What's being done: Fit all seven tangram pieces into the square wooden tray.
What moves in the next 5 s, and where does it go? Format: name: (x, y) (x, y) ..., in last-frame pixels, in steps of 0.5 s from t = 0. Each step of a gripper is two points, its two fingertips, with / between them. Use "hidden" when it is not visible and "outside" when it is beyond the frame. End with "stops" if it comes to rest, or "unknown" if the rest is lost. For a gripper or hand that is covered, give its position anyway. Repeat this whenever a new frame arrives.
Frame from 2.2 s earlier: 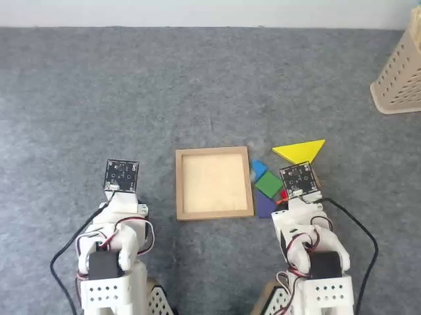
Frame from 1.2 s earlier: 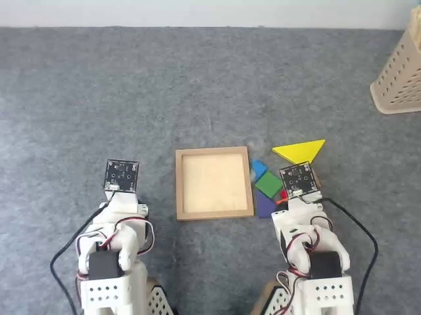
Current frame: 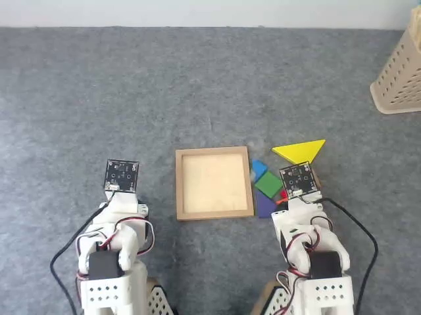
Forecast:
large red triangle: (298, 198) (298, 198) (298, 198) (298, 198) (298, 198) (298, 198) (302, 196) (305, 195) (306, 193) (304, 190) (303, 188)
green square: (269, 184) (269, 184) (269, 184) (269, 184) (269, 184) (268, 183) (270, 179) (272, 175) (273, 172) (272, 170) (271, 168)
orange parallelogram: (300, 201) (300, 201) (300, 201) (300, 201) (300, 201) (300, 202) (301, 209) (301, 215) (301, 219) (299, 219) (297, 218)
right gripper: (289, 198)/(295, 196) (289, 198)/(295, 196) (289, 198)/(295, 196) (270, 201)/(276, 199) (320, 175)/(326, 173) (280, 182)/(290, 176) (285, 183)/(300, 177) (290, 184)/(310, 179) (293, 184)/(318, 181) (292, 182)/(316, 180) (294, 181)/(313, 180)

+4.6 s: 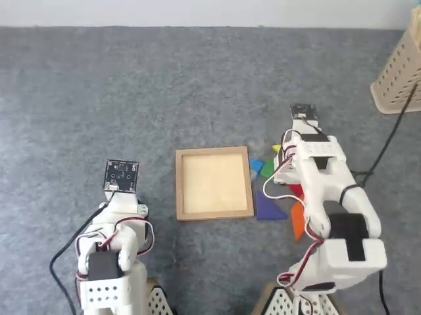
large red triangle: (304, 190) (303, 188) (294, 181) (284, 173) hidden hidden hidden (207, 166) (207, 166) (207, 163) (212, 163)
right gripper: (292, 182)/(315, 180) (294, 181)/(312, 180) (284, 175)/(301, 172) (273, 169)/(289, 163) (220, 172)/(223, 156) (213, 173)/(210, 156) (211, 164)/(214, 147) (210, 161)/(220, 145) (211, 169)/(224, 157) (212, 168)/(226, 156) (220, 165)/(234, 154)

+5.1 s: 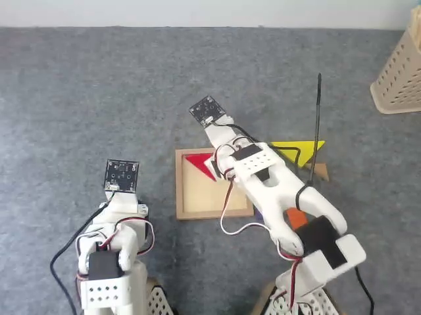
large yellow triangle: (299, 150) hidden (299, 150) (299, 150) (300, 152) (309, 160) (314, 166) (311, 167) (305, 167) (300, 167) (301, 167)
small brown triangle: (319, 171) hidden hidden hidden (319, 171) hidden hidden hidden hidden hidden (335, 182)
right gripper: (221, 165)/(236, 154) (289, 143)/(308, 136) (301, 158)/(314, 139) (303, 159)/(310, 135) (299, 165)/(305, 138) (300, 166)/(312, 144) (307, 163)/(317, 140) (313, 183)/(319, 156) (305, 183)/(311, 156) (294, 179)/(297, 153) (297, 173)/(303, 148)

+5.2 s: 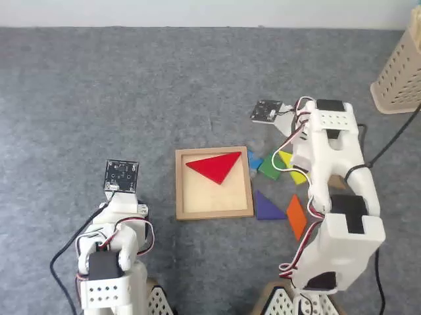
right gripper: (299, 171)/(307, 146) (298, 178)/(306, 153) (298, 180)/(306, 155) (301, 180)/(307, 155) (301, 179)/(307, 154) (298, 175)/(310, 154) (270, 161)/(282, 140) (282, 169)/(299, 150) (287, 186)/(298, 161) (293, 180)/(305, 155) (294, 175)/(307, 152)

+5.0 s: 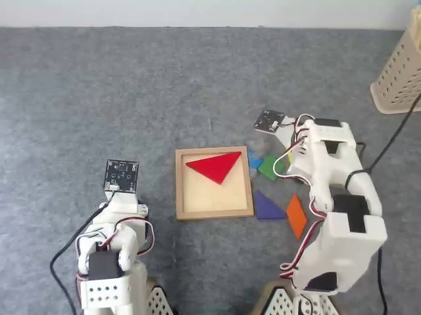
small blue triangle: (255, 161) (250, 157) (249, 156) stops
right gripper: (294, 175)/(307, 152) (293, 171)/(308, 149) (286, 168)/(306, 150) (278, 165)/(304, 152) (276, 164)/(304, 153) (277, 166)/(305, 154) (278, 168)/(307, 156) (279, 167)/(307, 155) (280, 167)/(308, 155) stops

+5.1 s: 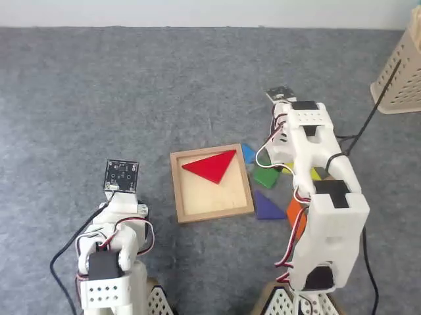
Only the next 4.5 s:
large yellow triangle: (301, 164) (311, 165) (312, 166) (313, 166) (314, 167) (314, 168) (314, 168) (315, 168) (314, 167) (299, 159)
right gripper: (283, 165)/(310, 156) (293, 168)/(321, 159) (293, 171)/(319, 159) (293, 174)/(318, 158) (295, 171)/(320, 157) (294, 173)/(318, 156) (295, 177)/(315, 156) (296, 179)/(315, 157) (296, 176)/(316, 158) (278, 165)/(298, 148)

